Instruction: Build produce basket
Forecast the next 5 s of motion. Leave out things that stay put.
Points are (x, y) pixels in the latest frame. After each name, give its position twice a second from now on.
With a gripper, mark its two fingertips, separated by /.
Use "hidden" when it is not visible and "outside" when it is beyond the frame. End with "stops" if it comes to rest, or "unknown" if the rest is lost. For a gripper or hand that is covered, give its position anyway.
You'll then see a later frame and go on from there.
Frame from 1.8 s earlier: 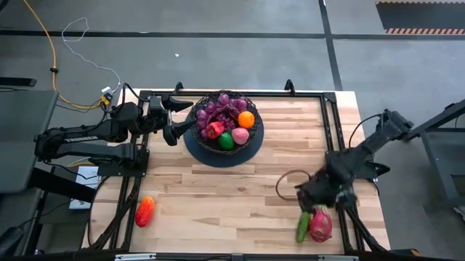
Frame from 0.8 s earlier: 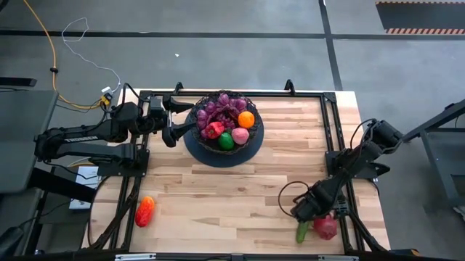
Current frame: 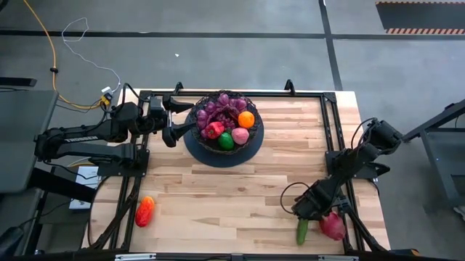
pink dragon fruit: (331, 225) (332, 225) (322, 222) (266, 182) (249, 144) (247, 123) (242, 119) (234, 114) (232, 113) stops
robot's left gripper: (194, 106)/(196, 123) (194, 104)/(196, 121) (193, 104)/(196, 121) (195, 108)/(195, 125) (196, 113)/(194, 124) (198, 105)/(199, 119) (201, 109)/(201, 123) stops
robot's right gripper: (320, 220)/(339, 216) (325, 219)/(335, 216) (324, 215)/(332, 212) (266, 183)/(270, 181) (246, 133)/(247, 128) (249, 123)/(250, 116) (246, 116)/(248, 110) (228, 115)/(231, 110) (223, 116)/(227, 111) (230, 116)/(236, 106) (254, 123)/(259, 112)

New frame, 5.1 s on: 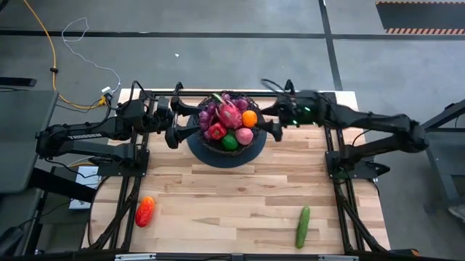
green cucumber: (302, 227) (302, 227) (302, 227) (302, 227) (302, 227) (300, 228) (299, 227) (300, 228) (287, 209) (264, 177) (250, 153)
robot's right gripper: (255, 124)/(258, 113) (260, 130)/(261, 116) (260, 130)/(261, 118) (294, 184)/(306, 182) (299, 222)/(315, 223) (292, 220)/(307, 221) (293, 213)/(308, 214) (293, 221)/(309, 222) (296, 221)/(304, 221) (273, 196)/(276, 196) (246, 132)/(246, 129)

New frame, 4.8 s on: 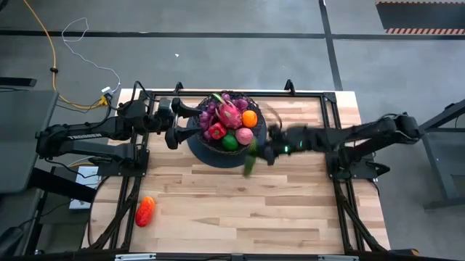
green cucumber: (251, 157) (248, 147) (245, 138) (243, 128) (240, 132) (238, 135) stops
robot's left gripper: (202, 112)/(201, 129) (198, 100)/(198, 114) (197, 97)/(199, 111) (196, 97)/(199, 112) (196, 97)/(199, 112) (198, 99)/(200, 115) (200, 106)/(201, 126) (202, 112)/(201, 128) (169, 164)/(180, 174) (137, 199)/(153, 209) (139, 202)/(155, 211)
robot's right gripper: (248, 156)/(250, 154) (250, 123)/(249, 120) (244, 122)/(244, 117) (243, 131)/(241, 126) (244, 136)/(241, 126) (248, 132)/(247, 118) (253, 132)/(254, 120) (256, 127)/(257, 114) (256, 131)/(257, 119) (256, 133)/(257, 121) (257, 135)/(258, 123)

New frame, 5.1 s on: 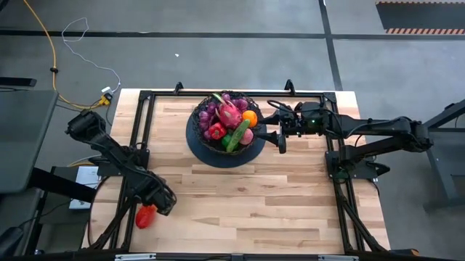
red-orange mango: (146, 213) (144, 214) (146, 216) (157, 210) (185, 162) (202, 121) (206, 116) (210, 122) (215, 128) (217, 132) (220, 136)
robot's left gripper: (141, 202)/(158, 211) (139, 209)/(155, 218) (139, 210)/(153, 219) (148, 211)/(157, 219) (191, 165)/(197, 172) (206, 99)/(207, 111) (211, 110)/(212, 123) (211, 110)/(213, 123) (222, 118)/(229, 127) (218, 130)/(225, 139) (220, 129)/(228, 141)
robot's right gripper: (257, 135)/(258, 123) (257, 135)/(258, 123) (257, 135)/(258, 123) (257, 136)/(258, 124) (257, 136)/(258, 124) (256, 127)/(256, 114) (257, 123)/(257, 110) stops

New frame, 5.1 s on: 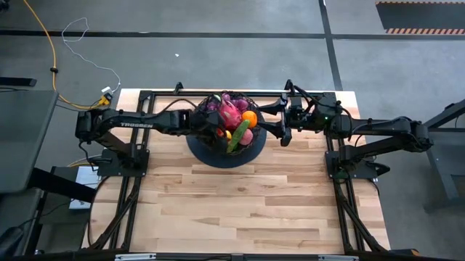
robot's left gripper: (221, 127)/(229, 140) (213, 105)/(221, 119) (204, 104)/(206, 124) (192, 105)/(193, 121) (186, 123)/(186, 124) (183, 133)/(183, 133) (183, 142)/(183, 142) stops
robot's right gripper: (257, 122)/(257, 109) (258, 122)/(257, 109) (258, 122)/(257, 109) (258, 122)/(257, 109) (258, 122)/(257, 109) (258, 122)/(257, 109) (258, 123)/(257, 110) (257, 121)/(257, 113) (273, 132)/(273, 132) (292, 142)/(292, 142) (292, 152)/(292, 152)

